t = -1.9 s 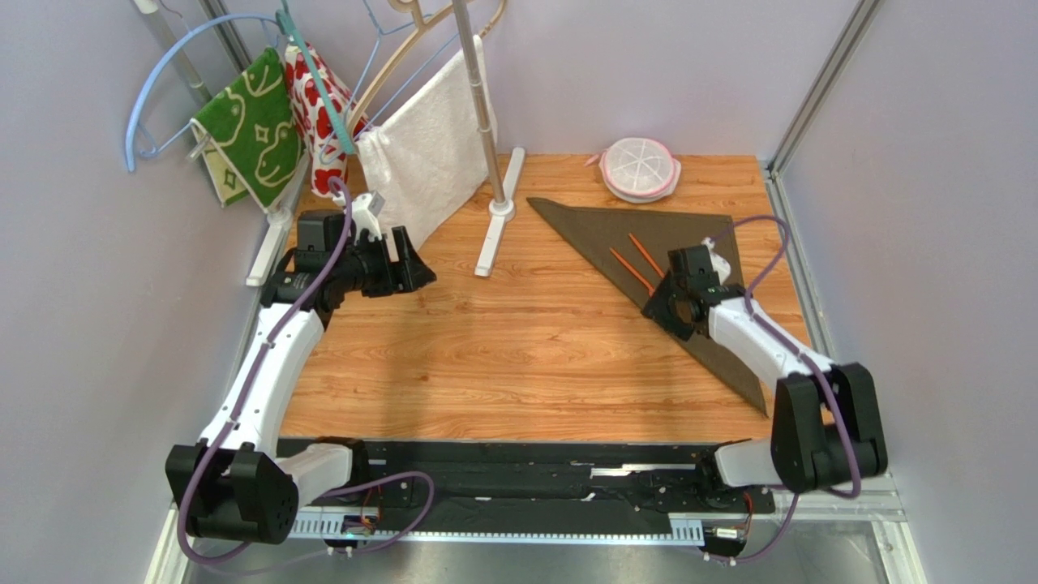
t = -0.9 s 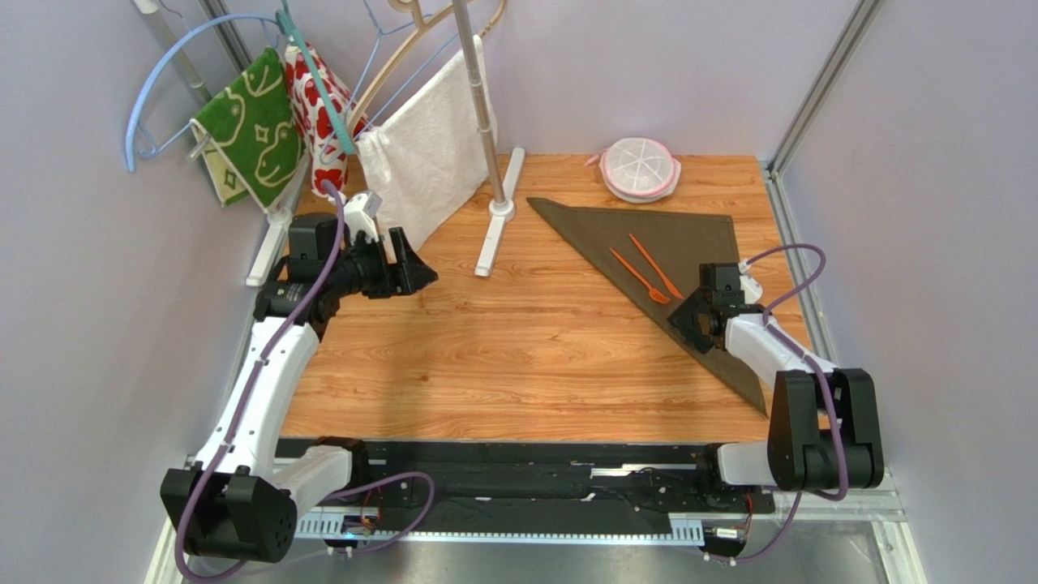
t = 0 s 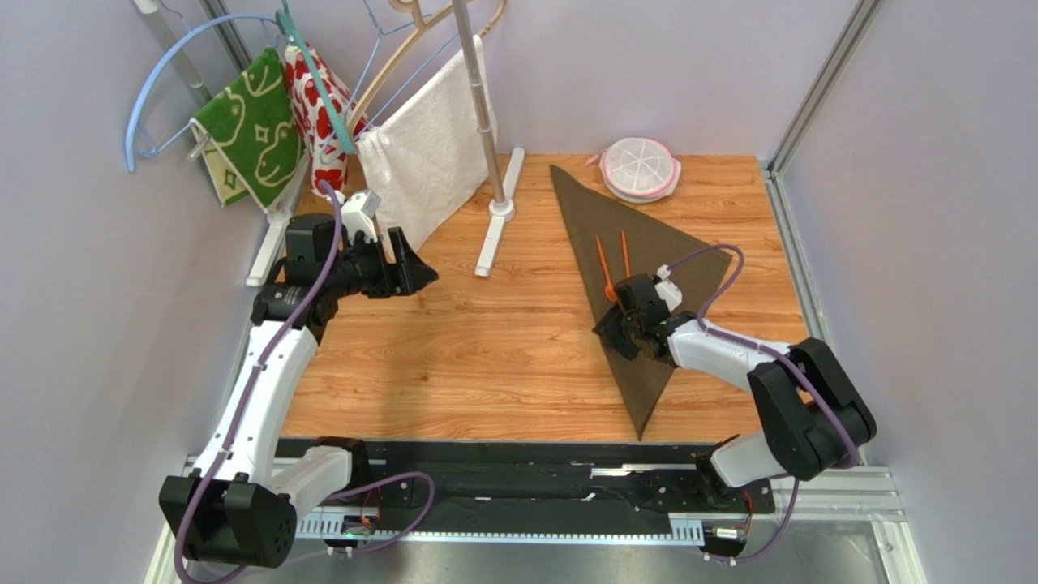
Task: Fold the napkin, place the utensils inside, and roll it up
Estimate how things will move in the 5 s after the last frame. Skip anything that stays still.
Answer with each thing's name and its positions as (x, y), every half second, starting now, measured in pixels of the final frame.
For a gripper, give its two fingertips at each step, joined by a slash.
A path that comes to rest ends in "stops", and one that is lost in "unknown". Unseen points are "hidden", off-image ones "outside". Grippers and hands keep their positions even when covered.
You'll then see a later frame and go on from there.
brown cloth napkin: (641, 289) (623, 286) (623, 286) (623, 286) (623, 286) (623, 286) (623, 286) (623, 283) (623, 276) (623, 266) (624, 259)
robot's right gripper: (596, 330)/(610, 342) (560, 320)/(574, 330) (551, 363)/(571, 359) (565, 398)/(581, 390) (574, 414)/(585, 408) (572, 420)/(582, 416) (575, 422)/(576, 421) (581, 399)/(581, 399) (593, 317)/(593, 317) (579, 249)/(579, 249) (580, 220)/(580, 220)

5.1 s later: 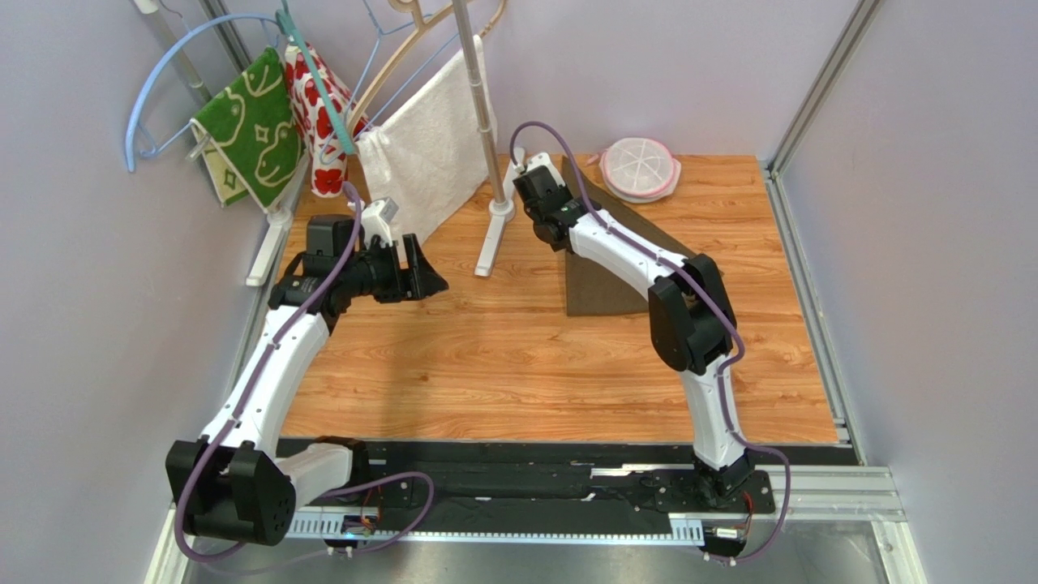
brown cloth napkin: (624, 258) (624, 256) (624, 256) (624, 256) (624, 256) (624, 256) (618, 265) (615, 309) stops
orange plastic knife: hidden hidden hidden hidden (613, 268) (613, 268) (611, 276) (612, 320) (614, 324) (615, 324) hidden
robot's left gripper: (421, 287)/(447, 285) (422, 288)/(448, 285) (423, 289)/(449, 286) (423, 289)/(448, 286) (423, 289)/(448, 286) (424, 289)/(449, 286) (424, 288)/(449, 285) (429, 289)/(455, 288) (458, 313)/(483, 309) (466, 301)/(491, 294) (467, 302)/(492, 295)
robot's right gripper: (580, 218)/(580, 218) (584, 221)/(584, 221) (569, 223)/(592, 212) (566, 262)/(586, 258) (562, 290)/(574, 287) (574, 295)/(574, 294) (577, 314)/(577, 314) (612, 385)/(614, 384) (579, 374)/(605, 366) (550, 340)/(569, 331) (560, 331)/(566, 328)

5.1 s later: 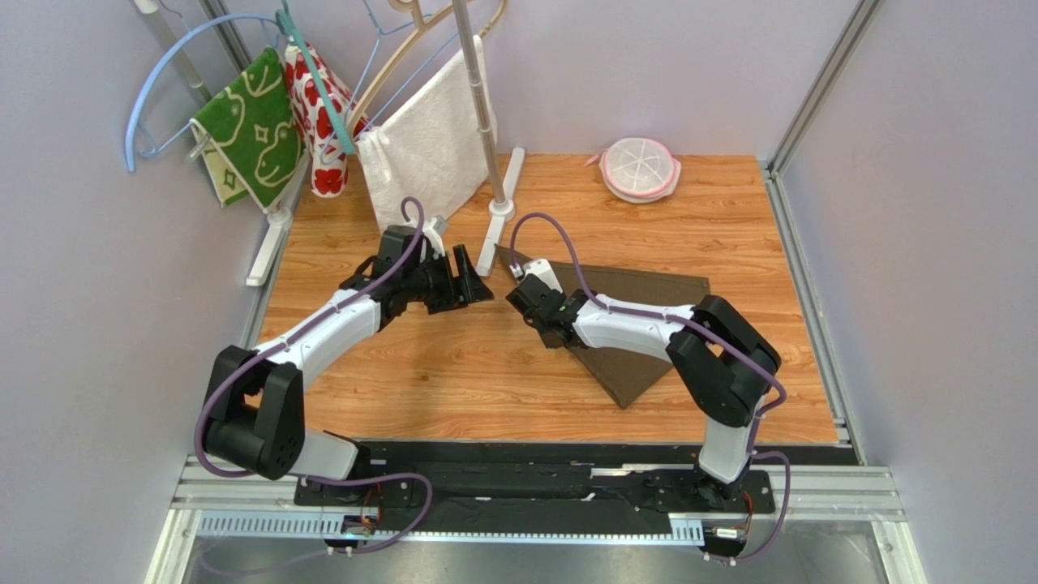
brown cloth napkin: (616, 316) (616, 316) (617, 316) (618, 317) (620, 318) (620, 325) (605, 339) (577, 349) stops
robot's left gripper: (467, 302)/(492, 295) (467, 302)/(491, 295) (464, 303)/(490, 296) (431, 274)/(457, 266) (420, 278)/(445, 269) (419, 283)/(443, 273) (423, 337)/(445, 324) (415, 357)/(436, 342) (419, 361)/(434, 346) (422, 356)/(434, 344) (428, 349)/(438, 339)
robot's right gripper: (561, 331)/(566, 328) (572, 325)/(572, 325) (564, 329)/(575, 324) (520, 291)/(537, 283) (522, 289)/(532, 284) (531, 291)/(531, 291) (509, 350)/(509, 350) (475, 367)/(490, 355) (504, 341)/(524, 331) (531, 327)/(554, 318) (537, 329)/(559, 321)

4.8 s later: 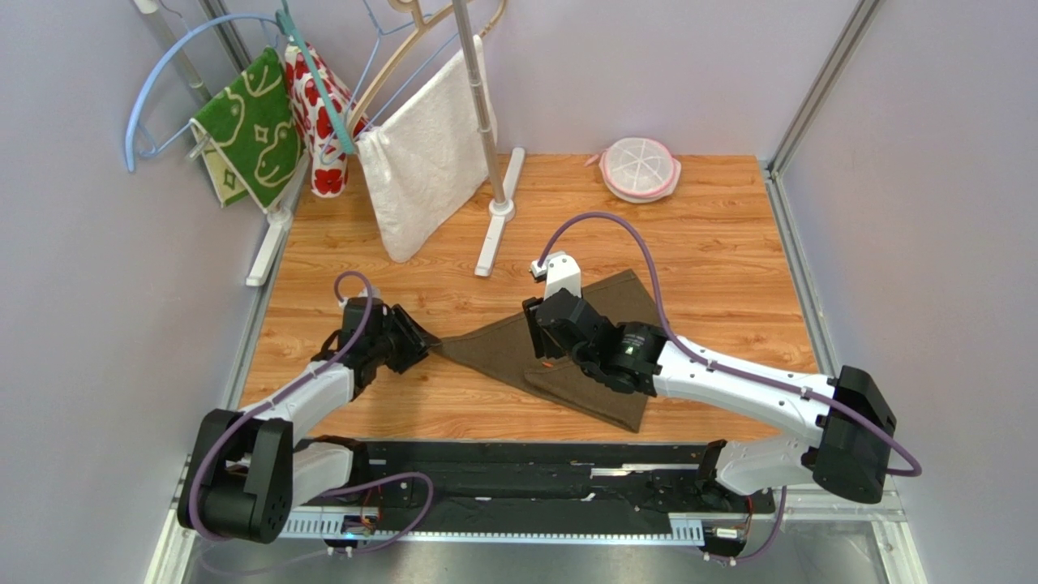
brown cloth napkin: (577, 349) (577, 349) (577, 349) (589, 350) (600, 352) stops
robot's left gripper: (426, 352)/(438, 340) (432, 344)/(438, 338) (435, 341)/(435, 341) (506, 317)/(506, 317) (606, 371)/(606, 371) (624, 405)/(624, 405) (631, 407)/(631, 407) (621, 405)/(638, 438) (561, 355)/(587, 383) (521, 358)/(550, 366) (519, 360)/(547, 365)
robot's right gripper: (535, 328)/(557, 320) (540, 327)/(563, 319) (550, 325)/(573, 318) (603, 313)/(626, 311) (625, 314)/(649, 314) (640, 321)/(664, 321) (657, 330)/(681, 330) (661, 325)/(686, 327) (643, 327)/(668, 329) (620, 389)/(644, 392) (617, 405)/(638, 410)

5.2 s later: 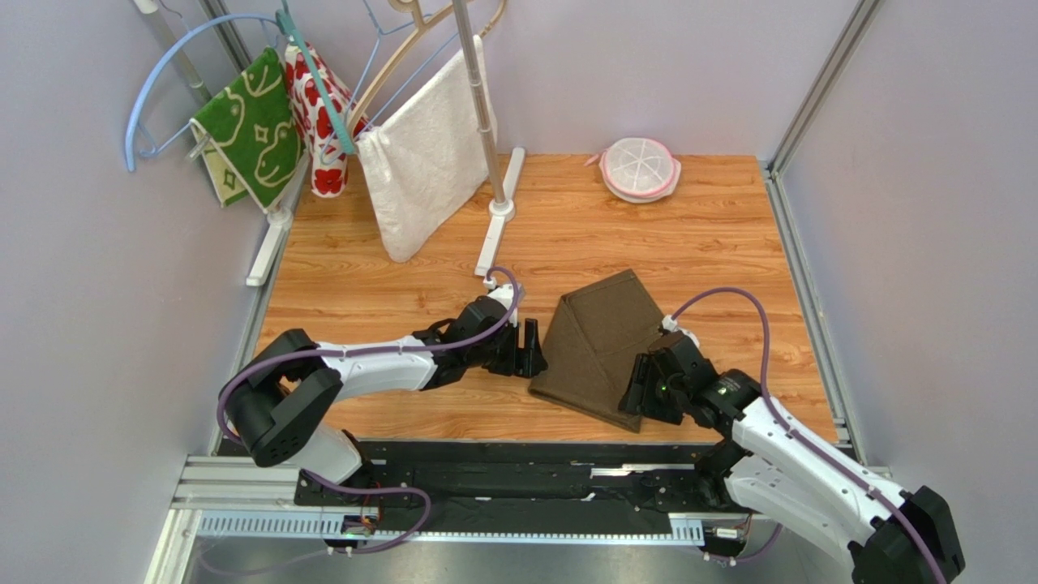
brown cloth napkin: (602, 352) (601, 351) (593, 346) (582, 342) (582, 342) (582, 342) (581, 345) (572, 356) (563, 368) stops
robot's left gripper: (518, 359)/(546, 364) (511, 351)/(539, 354) (483, 326)/(511, 326) (442, 318)/(472, 315) (434, 315)/(461, 309) (429, 314)/(456, 307) (429, 315)/(455, 307) (431, 335)/(456, 326) (458, 363)/(483, 356) (482, 379)/(502, 373) (499, 374)/(499, 374)
robot's right gripper: (621, 406)/(643, 412) (633, 413)/(638, 414) (607, 411)/(607, 412) (565, 384)/(593, 382) (538, 393)/(555, 379) (537, 403)/(552, 386) (546, 391)/(550, 386) (531, 412)/(531, 412) stops

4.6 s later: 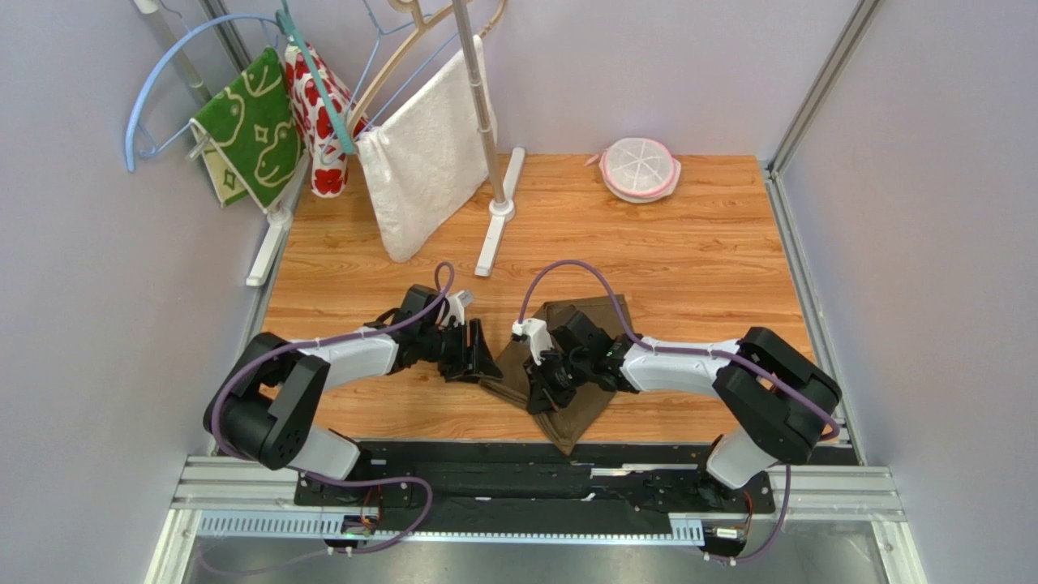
robot's left gripper: (487, 380)/(502, 375) (499, 373)/(499, 373) (492, 379)/(492, 379) (487, 382)/(487, 382) (485, 382)/(485, 382) (458, 374)/(480, 362) (455, 336)/(478, 335) (463, 340)/(485, 343) (487, 362)/(502, 365) (506, 365)/(522, 365) (514, 360)/(529, 358)
robot's right gripper: (529, 409)/(529, 409) (528, 409)/(531, 406) (506, 415)/(522, 390) (501, 422)/(517, 396) (512, 411)/(517, 404) (513, 417)/(513, 417) (516, 398)/(516, 398) (525, 386)/(525, 386) stops

